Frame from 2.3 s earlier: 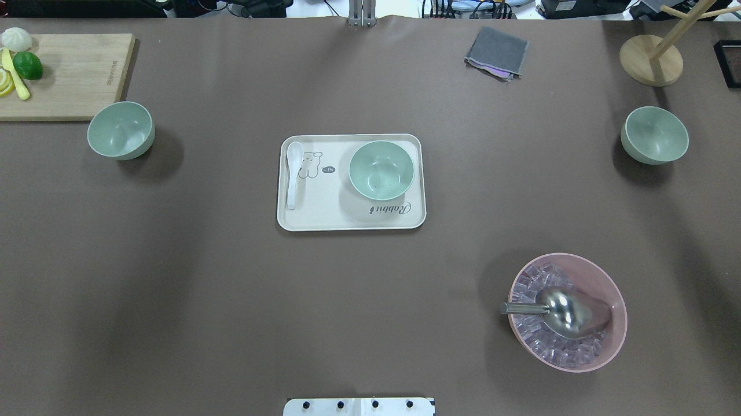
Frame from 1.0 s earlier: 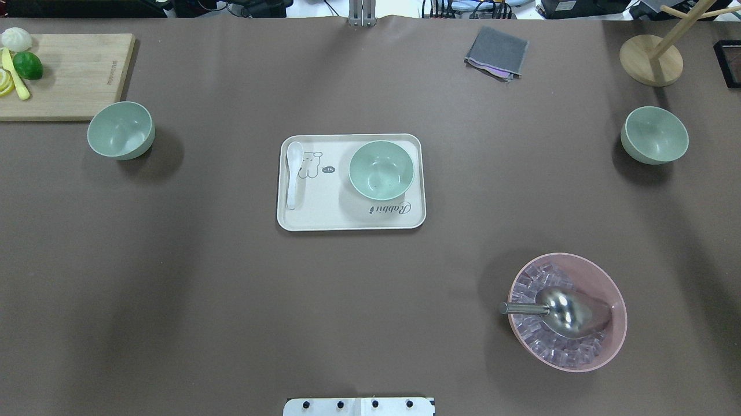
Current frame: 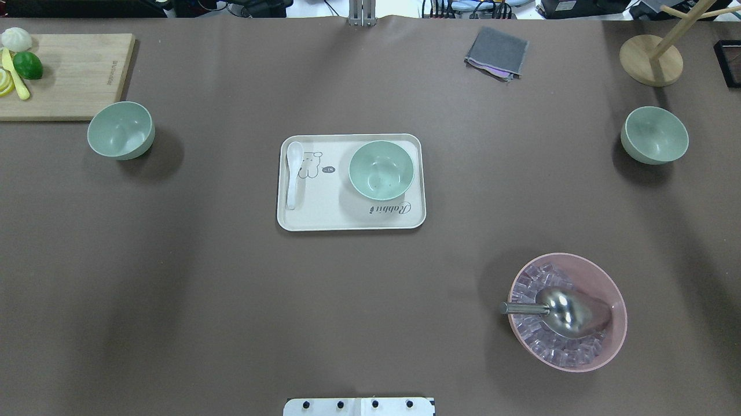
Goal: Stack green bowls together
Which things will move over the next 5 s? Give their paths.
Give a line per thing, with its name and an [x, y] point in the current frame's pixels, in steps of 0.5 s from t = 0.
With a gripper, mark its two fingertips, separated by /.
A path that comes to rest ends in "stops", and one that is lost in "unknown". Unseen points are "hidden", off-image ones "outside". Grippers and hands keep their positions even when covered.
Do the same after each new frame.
pale green bowl: [120, 131] [120, 131] [120, 131] [120, 131] [120, 131] [120, 131] [120, 131] [122, 131] [113, 126] [122, 88] [129, 76]
robot's left gripper: outside outside outside outside outside outside/[17, 100] [70, 124]/[109, 124] [89, 138]/[122, 139] [94, 137]/[97, 137] [96, 100]/[99, 99] [110, 82]/[112, 81]
robot's right gripper: outside outside outside outside outside outside outside outside outside [733, 119]/outside [704, 122]/outside

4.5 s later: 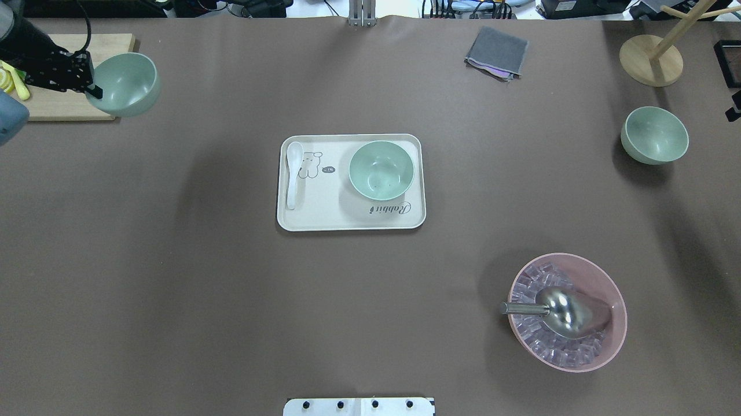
pale green bowl: [123, 84] [129, 75] [135, 66] [135, 67] [135, 67] [137, 67] [162, 71] [245, 102] [315, 124] [365, 140] [384, 149]
pale green bowl: [654, 135] [654, 135] [654, 135] [654, 135] [653, 135] [643, 125] [628, 108] [614, 91] [607, 90] [603, 91] [602, 92]
robot's left gripper: [98, 97]/[101, 96] [110, 81]/[112, 80] [111, 81]/[113, 80] [111, 82]/[113, 81] [110, 82]/[112, 81] [110, 82]/[112, 81] [134, 87]/[136, 86] [218, 116]/[220, 115] [284, 143]/[286, 142] [342, 153]/[344, 153] [355, 164]/[357, 163]
robot's right gripper: [730, 119]/outside [702, 122]/outside [675, 123]/[713, 116] [671, 137]/[704, 131] [669, 146]/[691, 142] [660, 139]/[664, 139] [650, 114]/[652, 114] [637, 100]/[638, 101] [629, 100]/[631, 100] stops

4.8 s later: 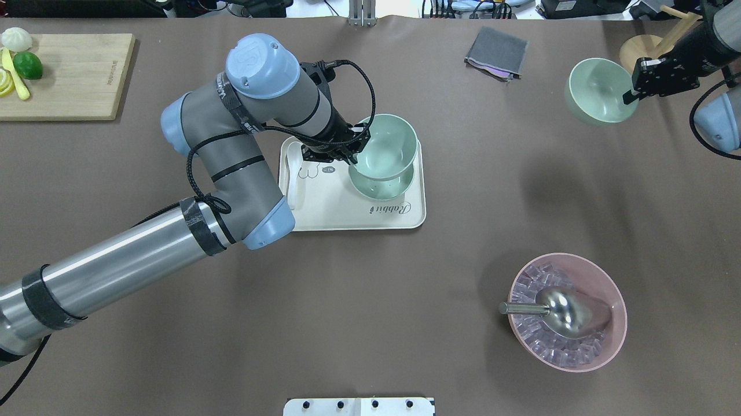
pale green bowl: [384, 147] [384, 152] [384, 157] [384, 161] stops
pale green bowl: [602, 91] [601, 92] [599, 93] [598, 94] [593, 91] [564, 85] [476, 99] [402, 137] [381, 161] [385, 160] [388, 159]
robot's left gripper: [352, 160]/[355, 159] [356, 168]/[358, 167] [355, 170]/[357, 169] [354, 170]/[356, 170] [348, 169]/[359, 166] [295, 153]/[333, 140] [179, 110]/[219, 94] [120, 96]/[159, 81] stops
robot's right gripper: [624, 101]/[626, 102] [623, 102]/[625, 102] [622, 103]/[624, 103] [622, 103]/[623, 103] [620, 102]/[622, 102] [589, 94]/[591, 94] [497, 110]/[499, 111] [430, 150]/[432, 151] [412, 169]/[414, 169] [415, 171]/[417, 171] [419, 167]/[421, 167]

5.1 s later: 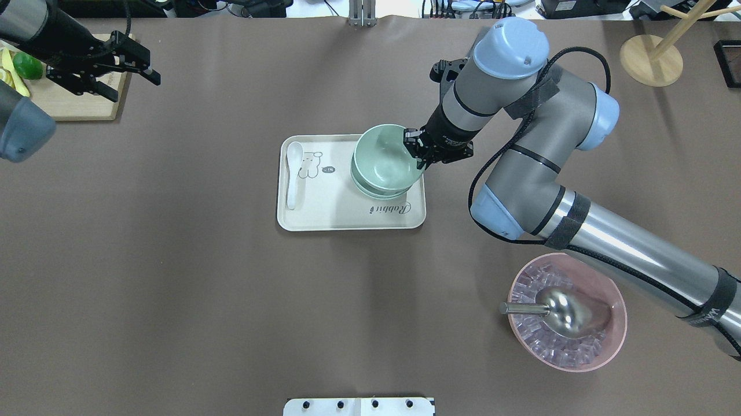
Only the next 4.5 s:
robot's left gripper: [120, 97]/[159, 82] [120, 97]/[159, 82] [115, 95]/[154, 80] [27, 83]/[67, 73] outside outside outside outside stops
robot's right gripper: [420, 166]/[422, 166] [419, 163]/[422, 164] [410, 144]/[448, 151] [485, 111]/[534, 117] [662, 111]/[716, 105] outside outside outside stops

